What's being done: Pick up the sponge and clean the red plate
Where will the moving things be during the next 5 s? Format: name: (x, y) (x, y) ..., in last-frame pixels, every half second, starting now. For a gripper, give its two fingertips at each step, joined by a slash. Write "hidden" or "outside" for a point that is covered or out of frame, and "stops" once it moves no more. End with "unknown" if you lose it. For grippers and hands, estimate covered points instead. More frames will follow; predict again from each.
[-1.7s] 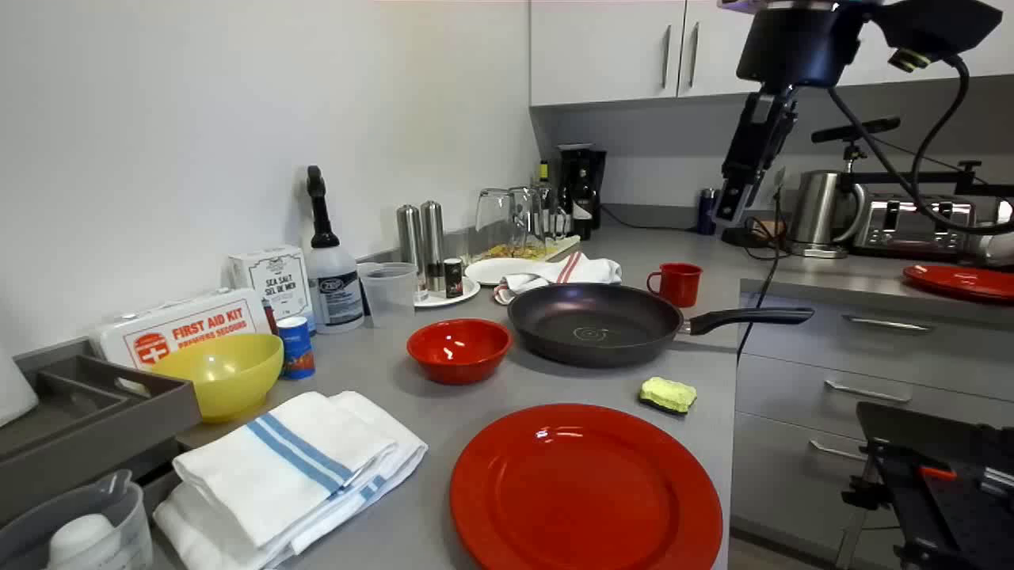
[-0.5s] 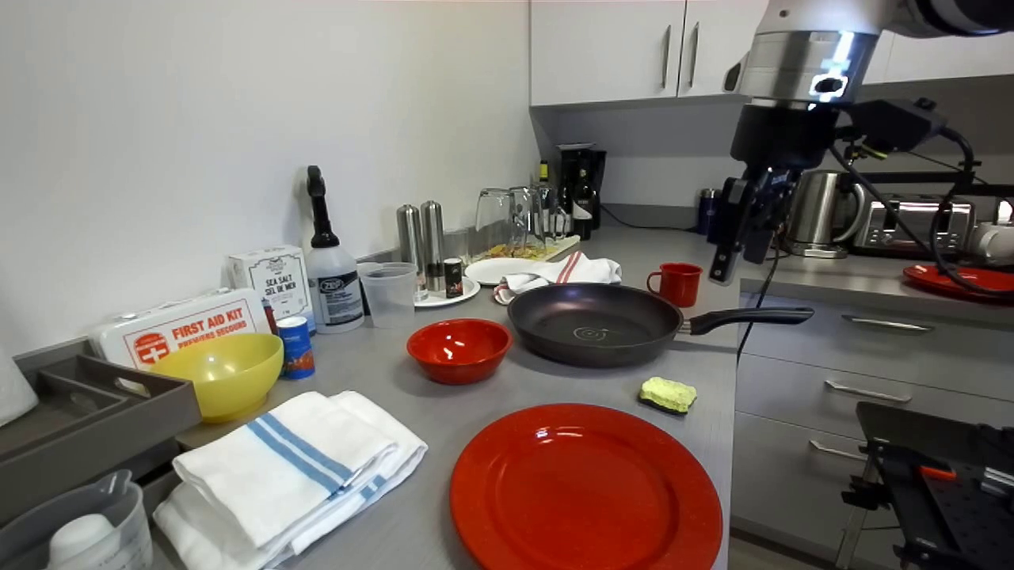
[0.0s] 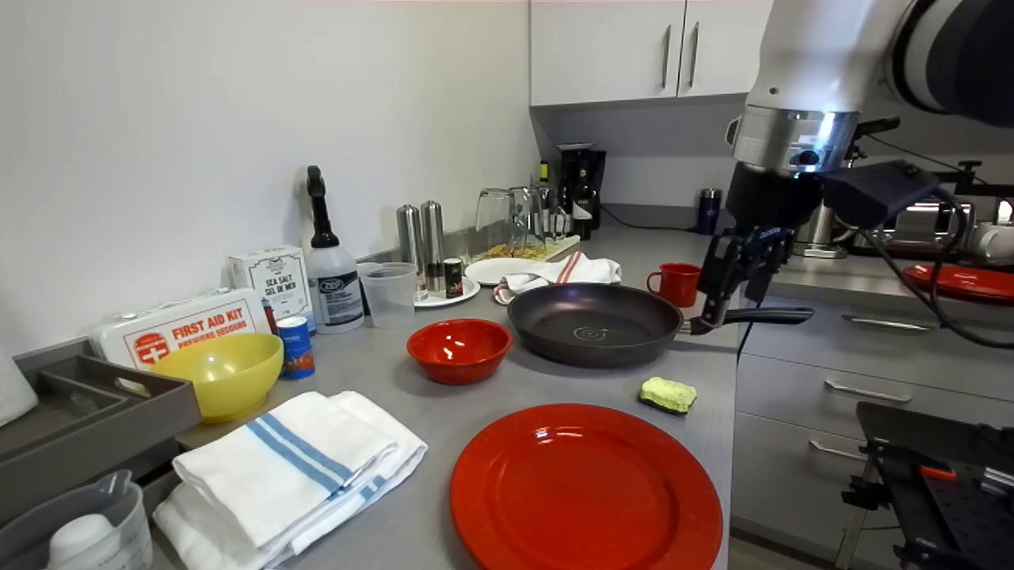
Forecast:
gripper: (749, 299)/(709, 322) (729, 317)/(685, 340) (721, 332)/(676, 354) (714, 332)/(676, 359) (689, 324)/(653, 349) (682, 323)/(647, 347) (682, 323)/(647, 348) (682, 353)/(647, 378) (690, 371)/(655, 396) (681, 380)/(649, 405) (678, 377)/(653, 407)

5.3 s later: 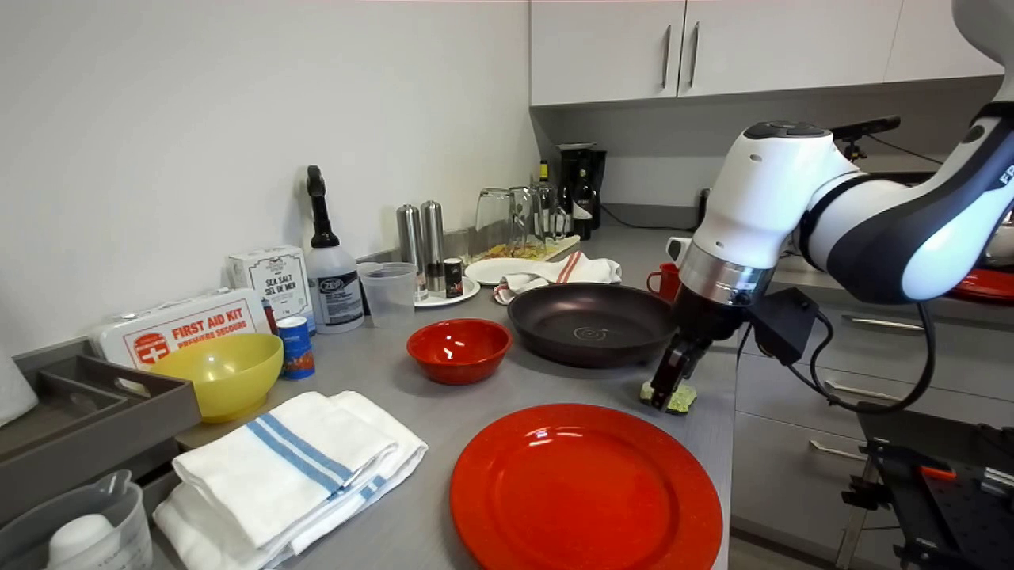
yellow-green sponge: (667, 396) (667, 396) (665, 394) (662, 390) (646, 373) (626, 356) (615, 382) (593, 401) (581, 443) (573, 459) (564, 476)
gripper: (679, 377)/(655, 408) (686, 383)/(665, 416) (678, 393)/(665, 413) (675, 392)/(663, 410) (655, 368)/(642, 385) (638, 355)/(630, 377) (626, 379)/(621, 406) (610, 396)/(596, 420) (598, 441)/(580, 467) (588, 460)/(569, 488) (581, 464)/(562, 494)

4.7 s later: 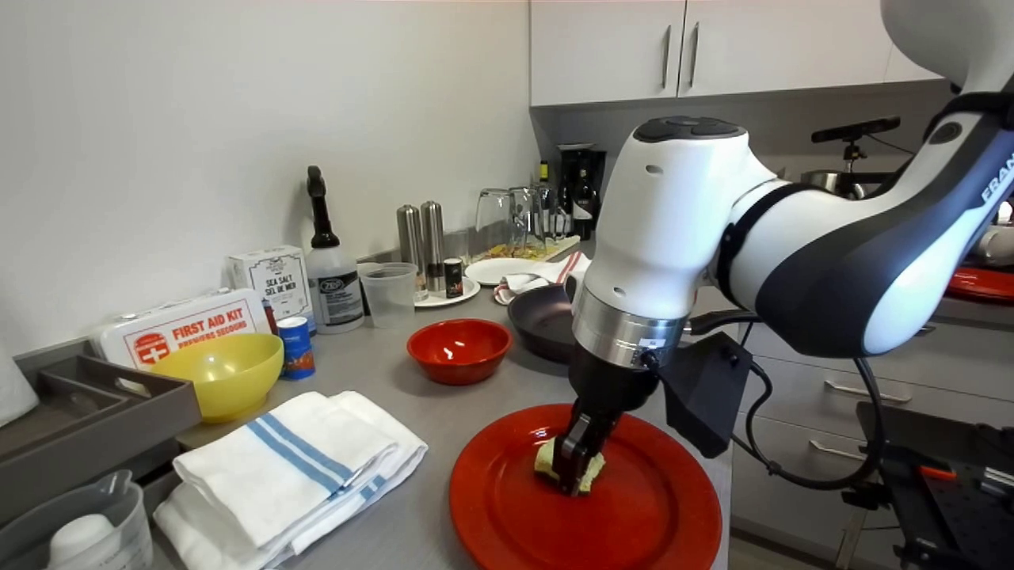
yellow-green sponge: (569, 466) (559, 485) (550, 500) (548, 486) (554, 457) (560, 440) (562, 445) (565, 454) (578, 462) (595, 464) (611, 465)
gripper: (585, 461)/(566, 490) (577, 475)/(557, 507) (567, 498)/(548, 536) (565, 485)/(546, 521) (569, 452)/(549, 481) (578, 428)/(558, 453) (579, 432)/(558, 457) (583, 448)/(561, 475) (592, 455)/(571, 484) (615, 464)/(594, 494) (639, 474)/(619, 506)

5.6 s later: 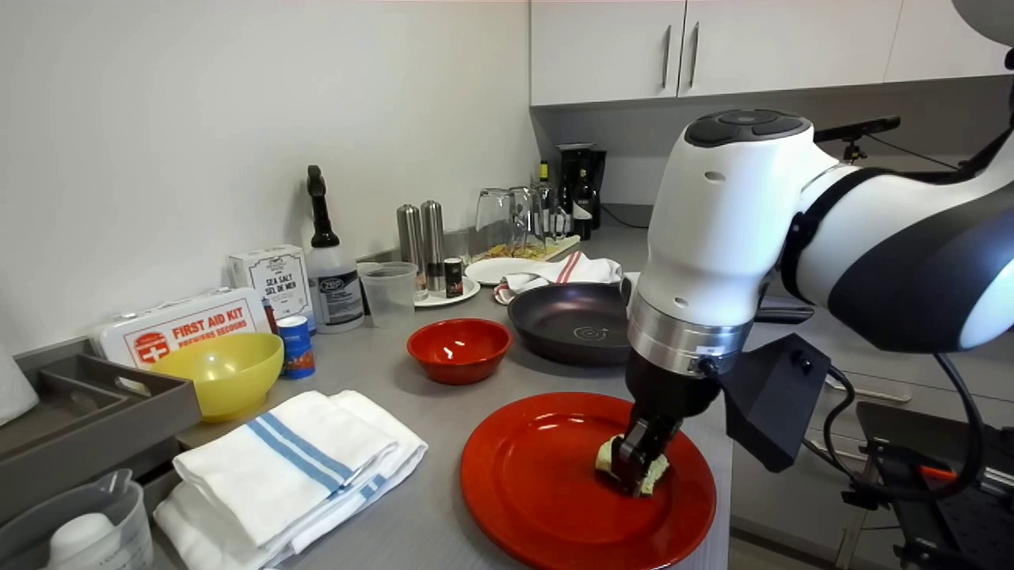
yellow-green sponge: (631, 466) (625, 446) (624, 446) (621, 466) (610, 484) (582, 496) (560, 485) (555, 484) (551, 484) (540, 472) (529, 460)
large red plate: (588, 483) (589, 479) (589, 477) (589, 477) (589, 477) (575, 481) (560, 472) stops
gripper: (648, 463)/(627, 491) (640, 441)/(619, 467) (639, 439)/(618, 465) (639, 462)/(618, 492) (628, 478)/(607, 511) (600, 491)/(578, 527) (577, 481)/(553, 514) (570, 477)/(546, 510) (570, 480)/(546, 514) (567, 480)/(543, 514) (551, 462)/(527, 492)

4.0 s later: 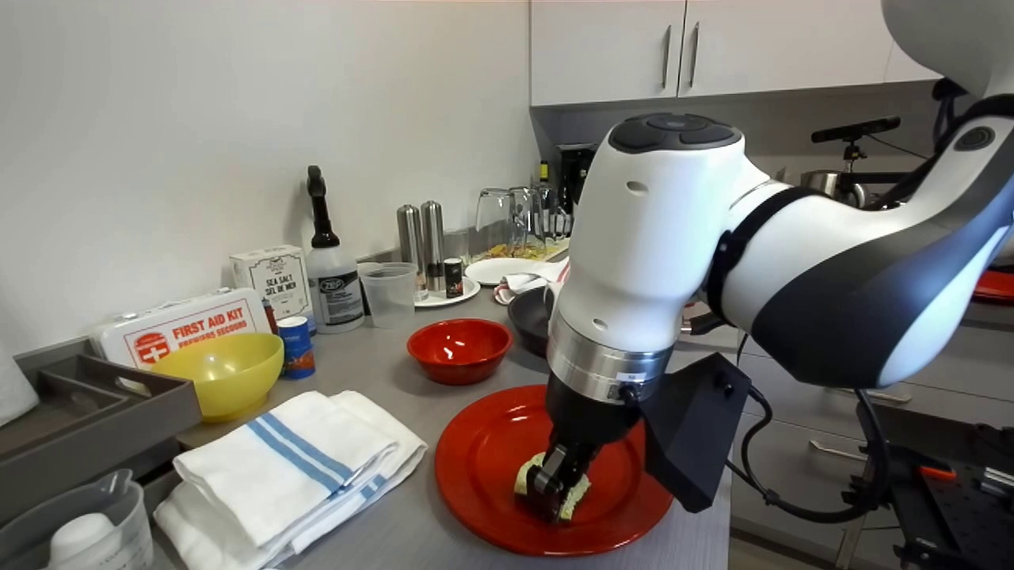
yellow-green sponge: (551, 484) (540, 472) (529, 460) (518, 448) (512, 447) (517, 465) (523, 471) (534, 452) (539, 443) (539, 463) (538, 465)
large red plate: (556, 470) (556, 470) (556, 470) (556, 470) (556, 472) (564, 481) (571, 483) (582, 466) (585, 459) (585, 464) (584, 470)
gripper: (570, 480)/(546, 514) (567, 480)/(543, 514) (551, 462)/(527, 492) (535, 441)/(510, 467) (528, 436)/(502, 462) (534, 463)/(506, 491) (542, 468)/(514, 497) (554, 449)/(527, 475) (557, 440)/(531, 464) (557, 456)/(530, 483) (557, 483)/(530, 516)

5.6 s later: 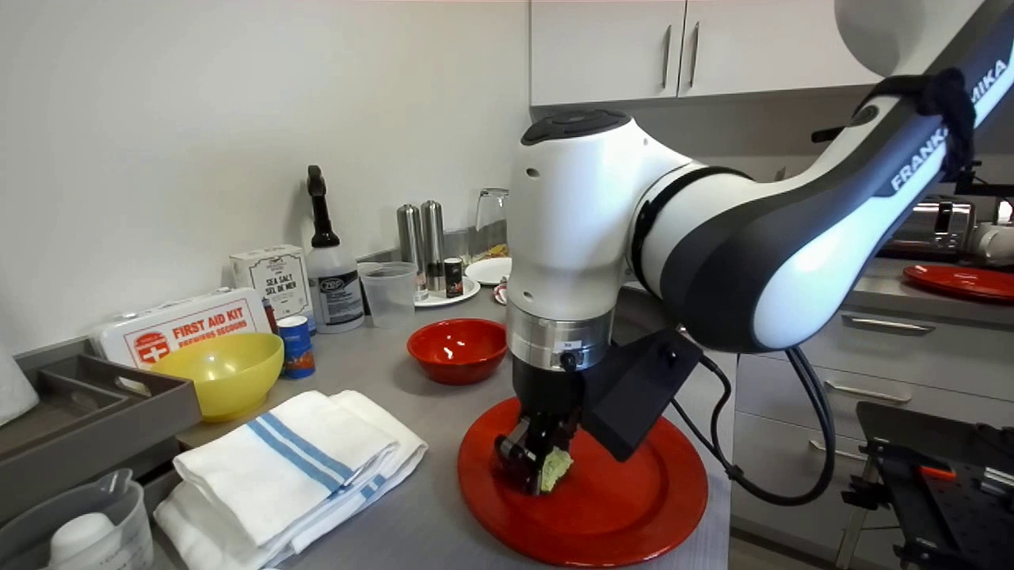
yellow-green sponge: (537, 466) (549, 437) (561, 427) (564, 422) (568, 425) (569, 430) (568, 445) (568, 466) (572, 474) (579, 460) (586, 446)
gripper: (556, 460)/(530, 489) (568, 430)/(543, 453) (581, 422)/(557, 443) (581, 422)/(555, 440) (585, 427)/(559, 443) (586, 430)/(559, 446) (585, 444)/(559, 463) (585, 467)/(562, 493) (589, 474)/(566, 501) (595, 458)/(573, 483) (604, 442)/(583, 465)

